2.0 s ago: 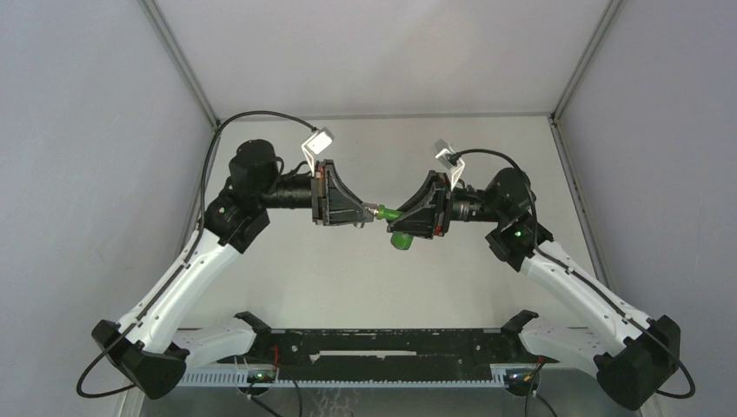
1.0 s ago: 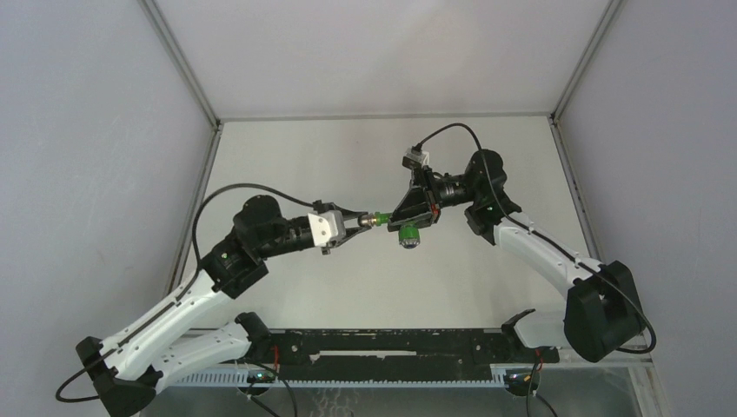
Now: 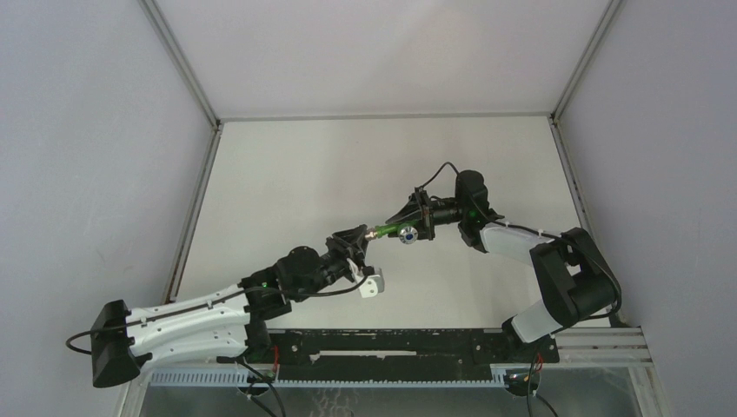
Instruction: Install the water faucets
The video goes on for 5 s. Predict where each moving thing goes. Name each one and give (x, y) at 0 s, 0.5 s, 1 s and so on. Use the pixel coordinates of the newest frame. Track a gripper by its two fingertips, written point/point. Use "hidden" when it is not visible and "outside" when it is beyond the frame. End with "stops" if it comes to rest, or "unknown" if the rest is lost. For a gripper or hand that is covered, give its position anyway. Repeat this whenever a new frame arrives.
green plastic faucet: (397, 232) (392, 226) (387, 219) (383, 213) (391, 216) (397, 221) (396, 219) (387, 223) (381, 230) (386, 220) (389, 208)
metal elbow fitting: (366, 237) (364, 239) (361, 234) (357, 227) (359, 226) (363, 230) (361, 230) (356, 230) (354, 231) (356, 215) (355, 200)
robot's left gripper: (368, 229)/(370, 236) (365, 233)/(367, 239) (360, 235)/(363, 242) (357, 226)/(361, 232) (358, 220)/(361, 225) (365, 231)/(366, 236) (365, 229)/(366, 235) (354, 228)/(356, 236) (354, 229)/(356, 235) (358, 214)/(359, 218) (359, 202)/(360, 202)
robot's right gripper: (387, 222)/(389, 231) (390, 202)/(392, 227) (394, 200)/(397, 233) (402, 198)/(407, 222) (425, 228)/(435, 207) (402, 232)/(406, 206) (386, 219)/(385, 211) (378, 217)/(378, 220) (386, 218)/(390, 240) (419, 217)/(425, 214) (405, 235)/(412, 209)

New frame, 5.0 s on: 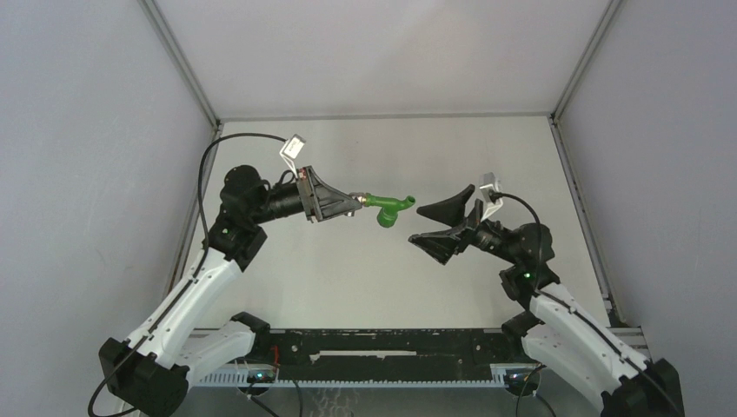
green plastic faucet: (389, 208) (388, 205) (383, 202) (380, 211) (379, 201) (380, 196) (382, 200) (381, 197) (380, 196) (379, 207) (379, 216)
metal elbow fitting: (355, 200) (353, 201) (347, 208) (349, 215) (349, 203) (349, 197) (351, 200) (350, 199) (349, 200) (346, 214) (345, 221)
robot's left gripper: (359, 202)/(360, 202) (360, 199)/(360, 200) (348, 210)/(350, 214) (344, 210)/(347, 213) (352, 215)/(354, 217) (348, 200)/(351, 200) (350, 204)/(352, 203) (351, 206)/(354, 205) (351, 202)/(353, 201) (344, 214)/(346, 215) (343, 222)/(345, 224)
robot's right gripper: (410, 235)/(417, 209) (384, 213)/(385, 195) (380, 202)/(378, 205) (387, 206)/(386, 227) (404, 207)/(408, 207) (400, 245)/(423, 211) (381, 223)/(397, 201) (368, 210)/(379, 194) (372, 204)/(379, 196) (369, 216)/(376, 201) (366, 234)/(372, 215)

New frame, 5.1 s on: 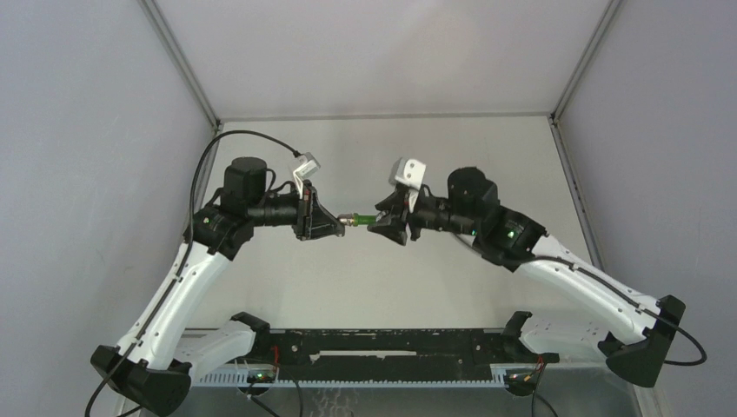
green plastic faucet: (379, 218) (380, 222) (380, 227) (377, 230) (377, 229) (374, 234) (372, 234) (368, 231) (367, 222) (365, 210) (366, 203)
metal elbow fitting: (344, 222) (346, 227) (348, 235) (352, 234) (357, 229) (358, 229) (354, 229) (347, 222) (342, 213) (333, 208) (334, 203)
robot's left gripper: (343, 226)/(345, 228) (345, 237)/(346, 239) (346, 242)/(348, 244) (355, 223)/(356, 225) (357, 224)/(358, 226) (354, 225)/(358, 230) (352, 226)/(359, 235) (353, 228)/(356, 232) (352, 213)/(355, 216) (345, 210)/(347, 215) (346, 205)/(348, 209)
robot's right gripper: (369, 224)/(376, 207) (366, 219)/(367, 213) (366, 212)/(367, 217) (363, 212)/(365, 220) (362, 210)/(364, 219) (359, 215)/(359, 225) (357, 217)/(358, 228) (357, 216)/(357, 227) (372, 204)/(376, 215) (381, 206)/(380, 210) (371, 212)/(363, 214)

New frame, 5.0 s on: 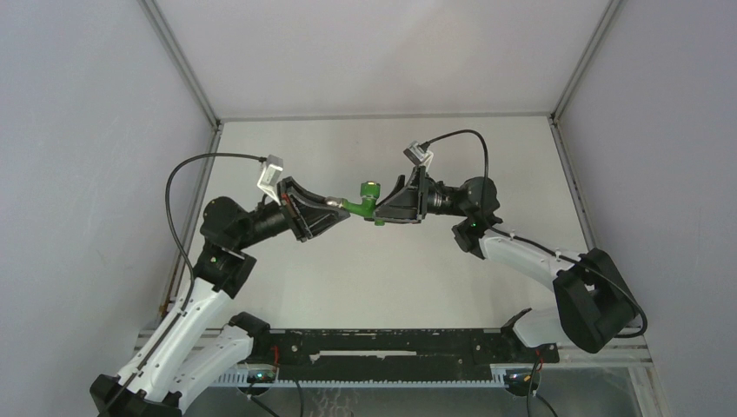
green plastic faucet: (366, 204) (365, 198) (369, 194) (372, 192) (372, 193) (370, 193) (367, 196) (366, 190) stops
metal elbow fitting: (334, 203) (330, 200) (333, 197) (337, 195) (338, 198) (337, 197) (335, 198) (332, 191) (330, 183) stops
robot's left gripper: (346, 205)/(348, 209) (345, 202)/(346, 206) (341, 203)/(350, 218) (340, 201)/(349, 212) (339, 195)/(344, 201) (340, 200)/(340, 201) (339, 194)/(340, 195) (336, 183)/(337, 183) stops
robot's right gripper: (372, 212)/(364, 215) (362, 203)/(360, 204) (369, 193)/(368, 194) (371, 196)/(369, 197) (371, 198)/(369, 199) (368, 198)/(367, 201) (368, 193)/(361, 213) (386, 202)/(385, 213) (375, 217)/(385, 190) (354, 218)/(361, 185) (349, 228)/(350, 194)

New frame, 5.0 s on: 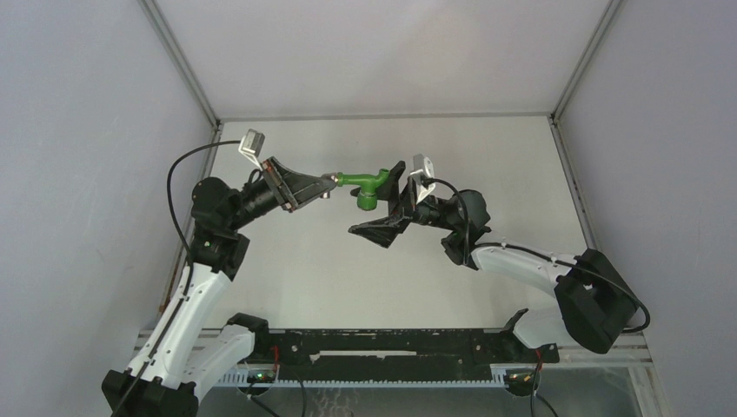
green plastic faucet: (366, 187) (364, 193) (362, 196) (359, 209) (363, 223) (371, 238) (374, 236) stops
metal elbow fitting: (328, 183) (327, 190) (325, 192) (325, 213) (329, 225) (336, 236) (342, 227) stops
robot's left gripper: (333, 181)/(334, 181) (333, 188)/(334, 188) (331, 191)/(332, 191) (328, 209)/(330, 212) (330, 227)/(332, 230) (338, 239)/(339, 241) (340, 228)/(341, 229) stops
robot's right gripper: (349, 226)/(350, 192) (351, 236)/(353, 207) (358, 197)/(360, 196) (354, 200)/(354, 208) (358, 214)/(358, 231) (366, 221)/(369, 244) (382, 222)/(387, 246) (406, 222)/(418, 213) (393, 264)/(406, 220) (374, 243)/(384, 215) (373, 231)/(377, 222)

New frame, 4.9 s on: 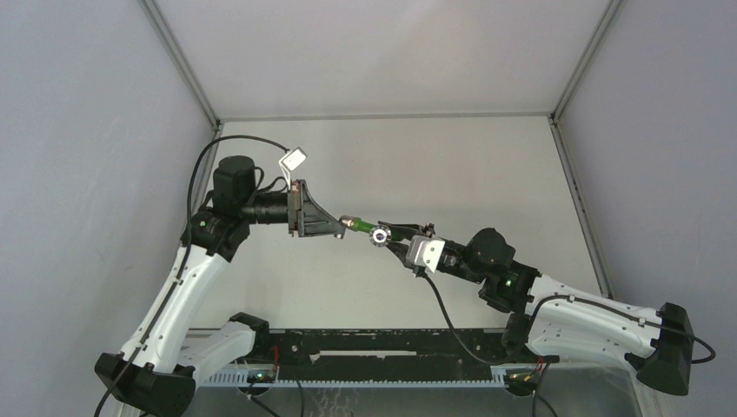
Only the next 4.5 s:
green plastic faucet: (378, 232) (379, 232) (380, 232) (381, 226) (376, 210) (388, 192) (422, 193) (436, 201) (440, 206) (440, 206)
metal elbow fitting: (344, 225) (343, 226) (342, 227) (344, 222) (338, 217) (357, 209) (396, 205) (413, 208) (418, 211) (418, 211)
robot's left gripper: (344, 227)/(344, 228) (345, 225)/(347, 228) (349, 222)/(349, 224) (350, 220)/(350, 220) (342, 206)/(342, 207) (335, 195)/(343, 207) (314, 189)/(335, 189) (296, 201)/(323, 193) (269, 188)/(300, 176) (246, 184)/(280, 170)
robot's right gripper: (374, 231)/(377, 224) (372, 232)/(376, 222) (372, 233)/(375, 224) (373, 229)/(377, 220) (369, 218)/(371, 208) (370, 210)/(371, 207) (415, 186)/(419, 189) (429, 191)/(446, 211) (491, 135)/(520, 154) (505, 140)/(536, 157)

